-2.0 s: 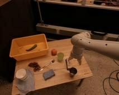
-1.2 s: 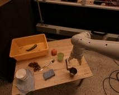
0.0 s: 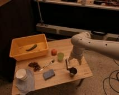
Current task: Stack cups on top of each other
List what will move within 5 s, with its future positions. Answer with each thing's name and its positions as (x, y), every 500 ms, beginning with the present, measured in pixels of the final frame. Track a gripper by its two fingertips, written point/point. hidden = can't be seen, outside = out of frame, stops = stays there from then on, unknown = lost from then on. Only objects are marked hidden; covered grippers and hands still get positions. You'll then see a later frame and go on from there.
metal cup: (73, 72) (73, 72) (73, 72) (73, 72) (73, 72) (73, 72) (73, 72) (73, 72) (72, 70) (73, 61) (69, 50)
robot's right gripper: (69, 60)/(80, 63) (71, 58)/(82, 62) (74, 57)/(85, 63) (75, 65)/(86, 71) (75, 68)/(85, 73) (74, 68)/(83, 73) (72, 70)/(82, 74) (73, 72)/(78, 74) (74, 71)/(75, 71) (76, 62)/(76, 62) (72, 52)/(73, 52)

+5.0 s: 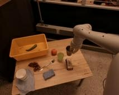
metal cup: (69, 50) (65, 50) (62, 51) (61, 52) (61, 53) (61, 54) (61, 56) stops
robot's right gripper: (72, 52)/(73, 52) (68, 51)/(69, 51) (65, 52)/(65, 53) (64, 53)/(65, 53) (61, 53)/(67, 55) (58, 52)/(69, 55) (58, 53)/(69, 55) (58, 53)/(70, 56) (61, 53)/(68, 56) (61, 54)/(67, 56) (60, 54)/(67, 56)

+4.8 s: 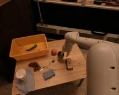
metal cup: (61, 56) (61, 56) (61, 56) (60, 55) (57, 54) (47, 55) (38, 58) (32, 61) (27, 63) (24, 65) (21, 66)
green cup: (61, 57) (61, 57) (61, 57) (60, 56) (57, 55) (47, 57) (38, 60) (32, 62) (28, 65) (24, 67) (21, 68)
robot's right gripper: (61, 54)/(67, 56) (60, 55)/(66, 57) (61, 56)/(65, 58) (62, 56)/(63, 57) (61, 54)/(61, 54) (51, 56)/(52, 56) (40, 58)/(41, 58) (36, 61)/(37, 61) (31, 63)/(32, 63) (28, 64)/(29, 64) (25, 66)/(26, 66)

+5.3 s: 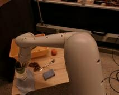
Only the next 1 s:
robot's right gripper: (24, 67)/(25, 67) (21, 68)/(26, 66) (17, 69)/(30, 64)

